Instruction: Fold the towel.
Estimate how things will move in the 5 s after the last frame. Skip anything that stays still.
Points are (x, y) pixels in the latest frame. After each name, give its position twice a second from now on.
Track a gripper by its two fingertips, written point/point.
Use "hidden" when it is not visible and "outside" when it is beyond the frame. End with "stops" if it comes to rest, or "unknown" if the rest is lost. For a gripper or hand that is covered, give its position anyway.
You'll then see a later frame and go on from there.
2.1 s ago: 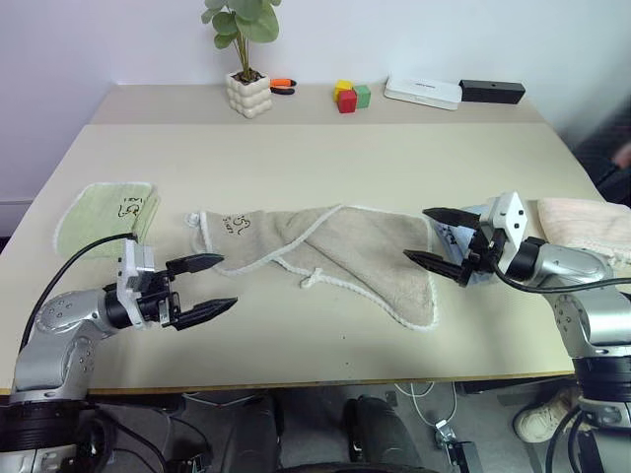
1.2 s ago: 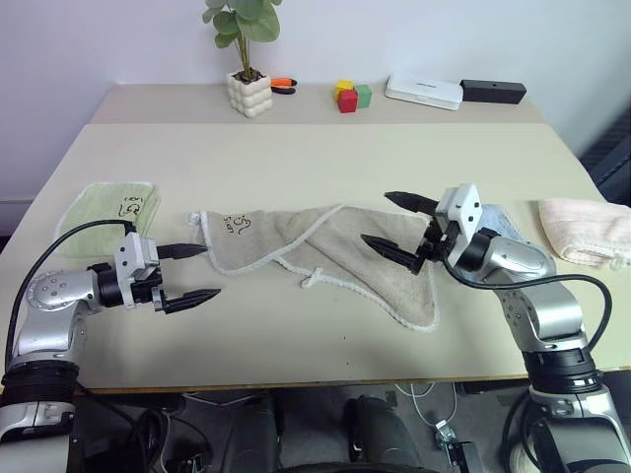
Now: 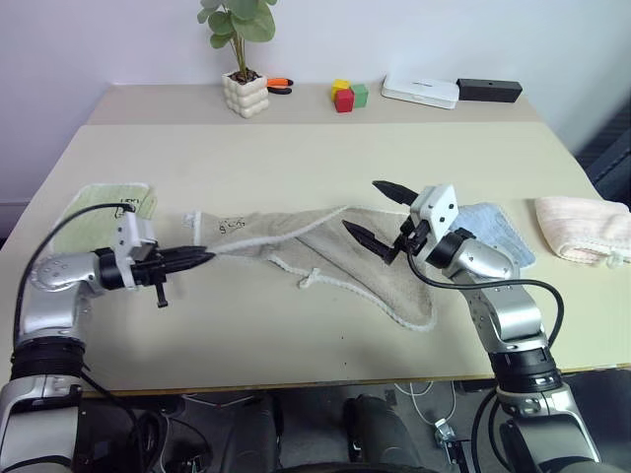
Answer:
beige towel: (333, 249) (333, 251) (333, 252) (333, 251) (321, 227) (290, 171) (279, 93) (286, 212) (284, 242) (289, 235) (286, 226)
left gripper: (212, 250)/(216, 254) (194, 263)/(199, 267) (200, 267)/(205, 271) (202, 263)/(206, 267) (191, 215)/(196, 219) (163, 106)/(169, 109) (136, 76)/(141, 81) (155, 230)/(160, 235) (141, 256)/(146, 261) (154, 218)/(159, 222) (167, 194)/(172, 198)
right gripper: (372, 182)/(342, 221) (426, 181)/(395, 210) (412, 198)/(392, 213) (402, 207)/(396, 212) (398, 174)/(395, 178) (398, 103)/(395, 107) (420, 71)/(416, 76) (400, 231)/(397, 236) (417, 263)/(414, 267) (412, 219)/(409, 223) (403, 198)/(400, 202)

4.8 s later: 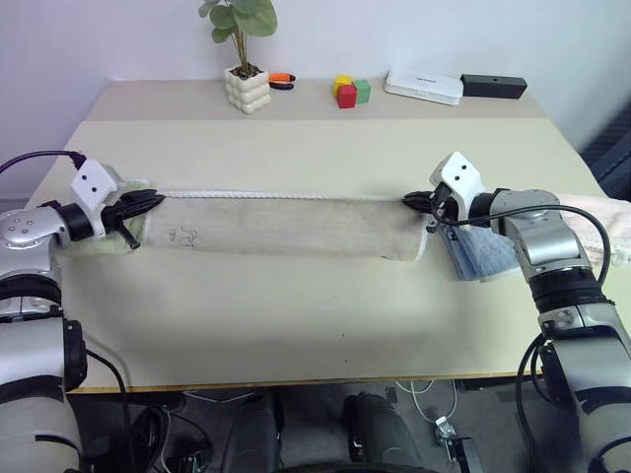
beige towel: (286, 226) (286, 227) (290, 227) (290, 227) (290, 227) (290, 227) (290, 227) (290, 227) (290, 227) (293, 223) (298, 220)
left gripper: (161, 192)/(166, 196) (176, 195)/(182, 201) (174, 187)/(197, 211) (197, 186)/(208, 198) (194, 192)/(198, 195) (178, 182)/(191, 183) (231, 176)/(248, 213) (232, 185)/(246, 221) (230, 191)/(244, 228) (226, 191)/(242, 227) (223, 190)/(240, 225)
right gripper: (404, 196)/(401, 200) (401, 199)/(397, 205) (403, 190)/(386, 216) (379, 204)/(370, 217) (383, 212)/(380, 215) (396, 192)/(379, 197) (397, 244)/(406, 258) (405, 243)/(413, 259) (410, 241)/(415, 254) (415, 220)/(417, 227) (422, 207)/(424, 212)

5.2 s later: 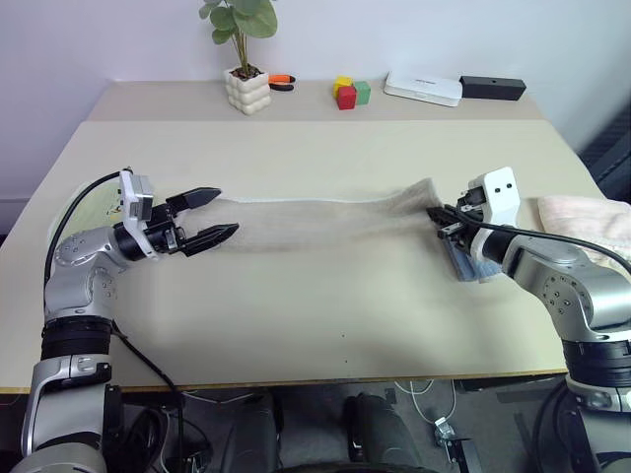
beige towel: (300, 220) (284, 222) (272, 220) (266, 223) (267, 223) (267, 224) (267, 224) (267, 224) (267, 224) (267, 224) (276, 223)
left gripper: (222, 190)/(240, 225) (219, 191)/(237, 226) (208, 197)/(226, 231) (210, 202)/(229, 235) (211, 203)/(230, 235) (215, 205)/(235, 236) (223, 213)/(244, 239) (228, 214)/(247, 233) (217, 220)/(227, 238) (206, 226)/(208, 243) (215, 226)/(213, 237)
right gripper: (426, 207)/(428, 212) (365, 195)/(366, 200) (311, 209)/(310, 213) (295, 222)/(290, 227) (308, 192)/(288, 202) (315, 186)/(299, 194) (300, 222)/(294, 229) (301, 209)/(281, 231) (321, 200)/(302, 230) (342, 191)/(324, 229) (360, 186)/(342, 228)

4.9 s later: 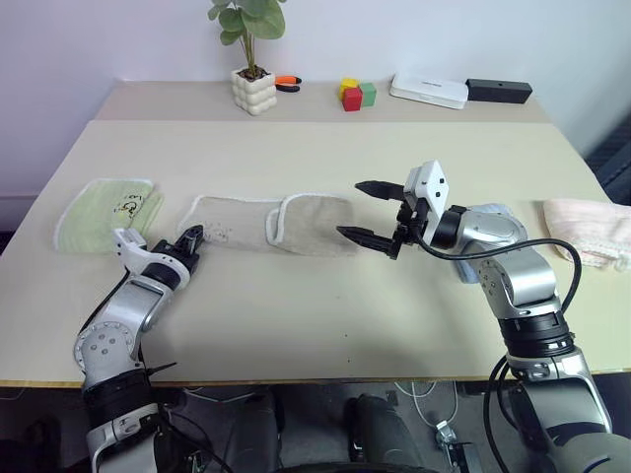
beige towel: (271, 224) (295, 222) (318, 220) (327, 222) (327, 223) (327, 223) (327, 223) (326, 223) (322, 225) (319, 225) (308, 226)
left gripper: (202, 226)/(200, 237) (265, 227)/(266, 235) (329, 229)/(332, 233) (352, 230)/(368, 242) (325, 194)/(345, 200) (319, 176)/(326, 179) (311, 195)/(313, 198) (295, 194)/(304, 198) (265, 180)/(292, 196) (231, 205)/(241, 237) (238, 206)/(249, 237)
right gripper: (354, 185)/(336, 228) (385, 188)/(366, 230) (416, 190)/(395, 232) (427, 189)/(405, 231) (416, 158)/(385, 191) (361, 172)/(351, 181) (344, 209)/(340, 211) (364, 209)/(355, 210) (385, 205)/(361, 203) (350, 220)/(359, 232) (321, 230)/(330, 240)

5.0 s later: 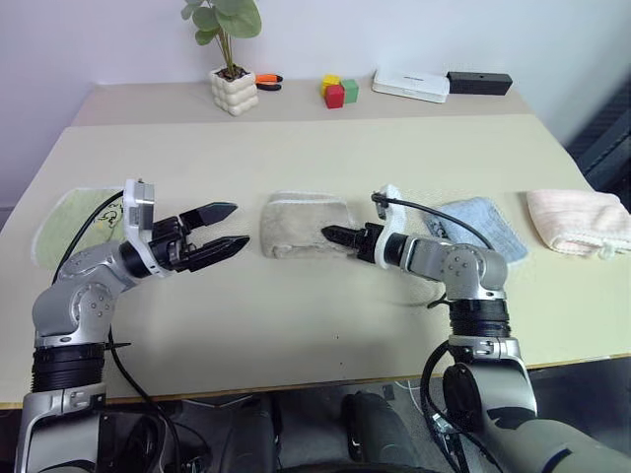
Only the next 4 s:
beige towel: (308, 226) (338, 195) (406, 197) (474, 199) (515, 210) (509, 222) (507, 230) stops
left gripper: (238, 206)/(249, 237) (248, 201)/(262, 231) (260, 198)/(272, 227) (272, 195)/(283, 224) (279, 192)/(289, 221) (281, 192)/(291, 221) (283, 193)/(294, 221) (286, 194)/(297, 221) (253, 200)/(268, 230)
right gripper: (321, 230)/(330, 240) (347, 188)/(352, 195) (416, 189)/(418, 196) (485, 189)/(484, 197) (524, 202)/(522, 211) (515, 227)/(513, 236) (495, 236)/(497, 251) (527, 228)/(527, 259) (434, 159)/(393, 180)

